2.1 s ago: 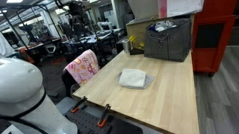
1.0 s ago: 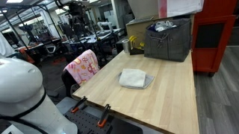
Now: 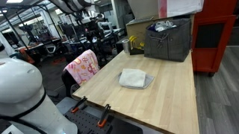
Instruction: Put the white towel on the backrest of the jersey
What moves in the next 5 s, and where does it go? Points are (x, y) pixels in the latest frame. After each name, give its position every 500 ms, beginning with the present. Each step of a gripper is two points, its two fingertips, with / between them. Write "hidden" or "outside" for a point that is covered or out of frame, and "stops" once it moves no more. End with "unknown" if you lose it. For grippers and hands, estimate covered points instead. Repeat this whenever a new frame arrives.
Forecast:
gripper: (102, 45)/(93, 46) (115, 59)/(106, 59) (121, 70)/(112, 70) (127, 72)/(118, 73) (128, 73)/(119, 73) (128, 72)/(119, 72) (129, 74)/(121, 74) (129, 78)/(123, 78) (129, 79)/(127, 79) (130, 78)/(125, 78) (129, 77)/(127, 77)

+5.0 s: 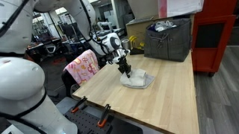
white towel: (133, 78) (134, 78) (133, 78) (129, 74) (122, 67) (121, 68) (120, 71) (119, 72) (118, 70) (117, 67) (114, 64)
grey towel: (137, 80) (137, 80) (137, 80) (132, 78) (124, 74) (121, 74) stops
gripper: (129, 77)/(127, 77) (130, 74)/(127, 75) (128, 75)/(127, 75) (125, 70)/(124, 70) (117, 61)/(116, 61) (116, 61)/(116, 61) (116, 64)/(115, 64) (116, 64)/(115, 64) (114, 61)/(114, 61) (110, 55)/(110, 55) (105, 53)/(105, 53)

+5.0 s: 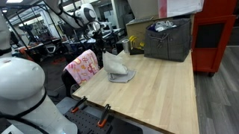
white towel: (114, 64) (108, 62) (102, 60) (95, 60) (91, 60) (88, 60) (85, 59) (80, 58) (78, 58) (75, 58) (73, 58)
gripper: (105, 53)/(105, 53) (98, 49)/(98, 49) (94, 48)/(94, 48) (90, 45)/(89, 45) (84, 43)/(84, 43) (81, 44)/(81, 44) (77, 42)/(77, 42) (73, 41)/(72, 41) (69, 41)/(69, 42) (65, 41)/(64, 41) (61, 43)/(61, 43)

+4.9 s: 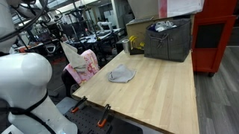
white towel: (74, 58) (73, 58) (72, 60) (74, 66) stops
gripper: (62, 42)/(62, 42) (59, 44)/(58, 44) (56, 45)/(54, 45) (61, 43)/(53, 45) (77, 39)/(68, 42) (92, 39)/(85, 42) (105, 46)/(98, 48) (112, 52)/(104, 52) (114, 54)/(107, 54) (112, 53)/(105, 53) (109, 49)/(102, 49)

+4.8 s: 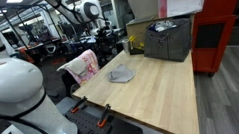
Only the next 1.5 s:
gripper: (111, 51)/(103, 51) (108, 47)/(100, 47) (106, 47)/(98, 46) (104, 47)/(96, 46)

